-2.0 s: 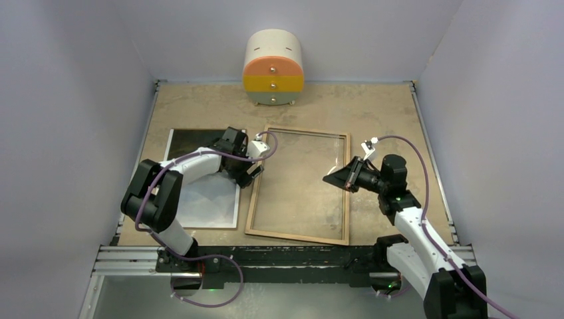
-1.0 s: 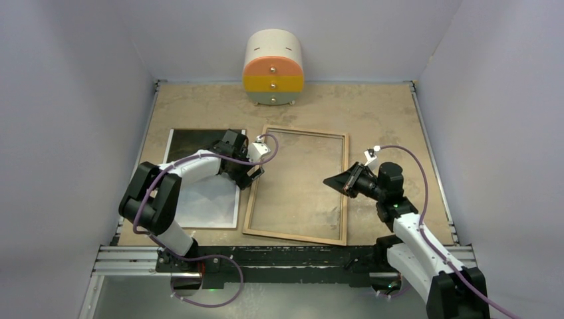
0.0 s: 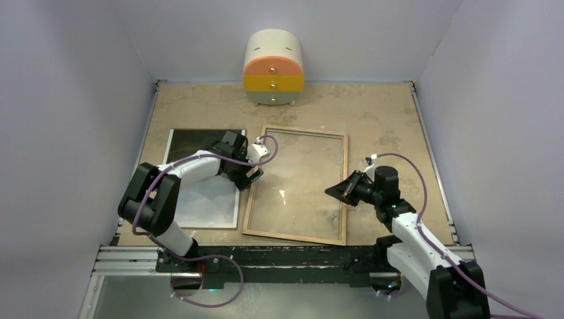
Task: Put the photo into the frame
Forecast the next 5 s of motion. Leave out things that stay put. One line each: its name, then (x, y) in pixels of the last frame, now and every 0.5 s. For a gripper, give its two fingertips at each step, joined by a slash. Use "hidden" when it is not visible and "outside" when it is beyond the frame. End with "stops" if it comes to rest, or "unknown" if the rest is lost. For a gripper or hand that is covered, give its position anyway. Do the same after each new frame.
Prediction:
robot's right gripper: (325, 191)/(325, 191) (326, 193)/(326, 193) (325, 190)/(325, 190) (321, 182)/(321, 182) (321, 184)/(321, 184) (321, 187)/(321, 187) (323, 194)/(323, 194) (323, 189)/(323, 189) (320, 183)/(320, 183) (315, 177)/(315, 177) (312, 176)/(312, 176)

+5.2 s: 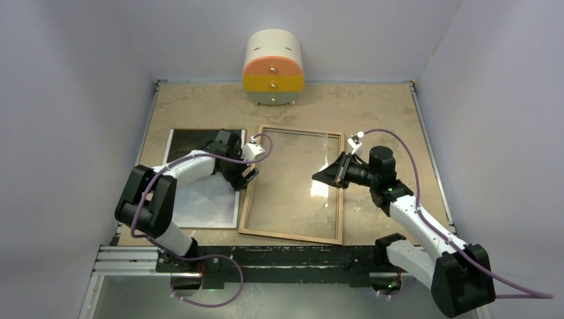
robot's right gripper: (312, 177)/(312, 177) (314, 183)/(318, 186) (311, 184)/(321, 190) (314, 185)/(330, 190) (317, 187)/(335, 192) (318, 187)/(338, 192) (318, 187)/(335, 191) (310, 171)/(317, 173) (310, 170)/(311, 170) stops

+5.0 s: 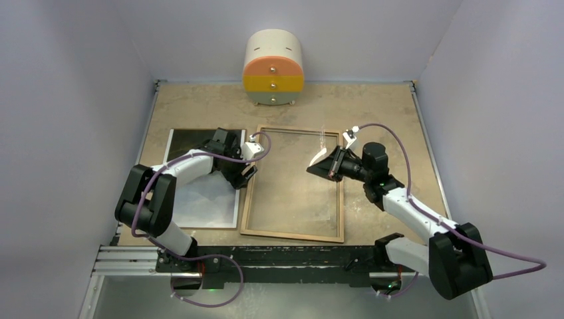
robot's right gripper: (307, 170)/(307, 170) (301, 168)/(301, 168) (299, 167)/(299, 167) (302, 171)/(302, 171) (309, 179)/(309, 179) (310, 186)/(311, 187) (307, 190)/(316, 196) (307, 184)/(325, 190) (312, 183)/(332, 189) (318, 182)/(340, 187) (321, 179)/(338, 184)

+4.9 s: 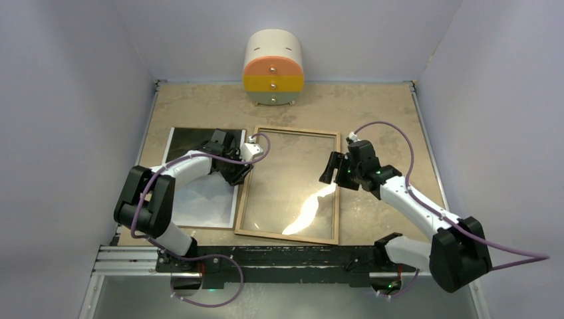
robot's left gripper: (239, 175)/(243, 182) (246, 179)/(250, 185) (246, 178)/(250, 184) (246, 178)/(250, 184) (246, 178)/(250, 184) (245, 177)/(249, 184) (245, 177)/(249, 184) (245, 177)/(249, 184) (248, 165)/(252, 172) (151, 137)/(168, 143) (145, 166)/(159, 171)
robot's right gripper: (321, 179)/(338, 183) (328, 176)/(347, 185) (329, 162)/(341, 166) (329, 157)/(340, 161) (327, 155)/(340, 159) (328, 152)/(341, 155) (326, 152)/(340, 155) (321, 136)/(339, 140) (298, 139)/(316, 143) (230, 157)/(248, 157) (226, 155)/(243, 156)

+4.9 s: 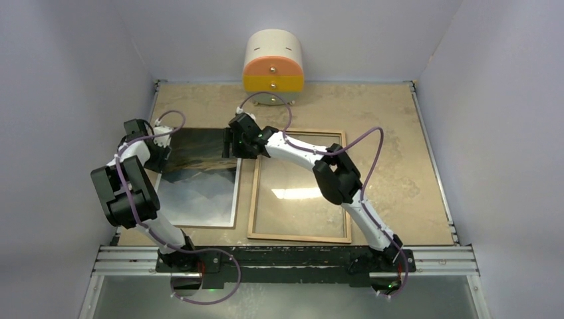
robot's left gripper: (145, 165)/(159, 170) (154, 164)/(168, 170) (155, 156)/(168, 162) (141, 165)/(152, 168) (150, 168)/(160, 171) (159, 167)/(169, 171) stops
robot's right gripper: (225, 156)/(243, 156) (230, 160)/(247, 161) (228, 162)/(245, 164) (230, 167)/(246, 169) (229, 169)/(244, 173) (227, 172)/(242, 176) (231, 154)/(247, 159) (233, 139)/(248, 142) (233, 143)/(246, 143) (233, 146)/(246, 144) (223, 141)/(237, 139)

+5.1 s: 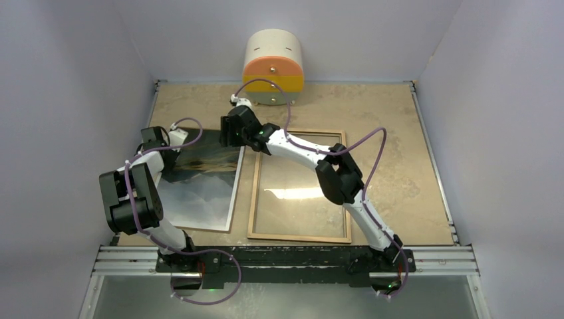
robot's right gripper: (222, 140)/(236, 139) (230, 146)/(247, 146) (230, 147)/(246, 147) (225, 146)/(241, 145) (228, 148)/(245, 147) (229, 148)/(244, 147) (230, 147)/(243, 146) (225, 149)/(238, 147) (227, 148)/(237, 146) (230, 147)/(238, 146) (241, 133)/(254, 134)

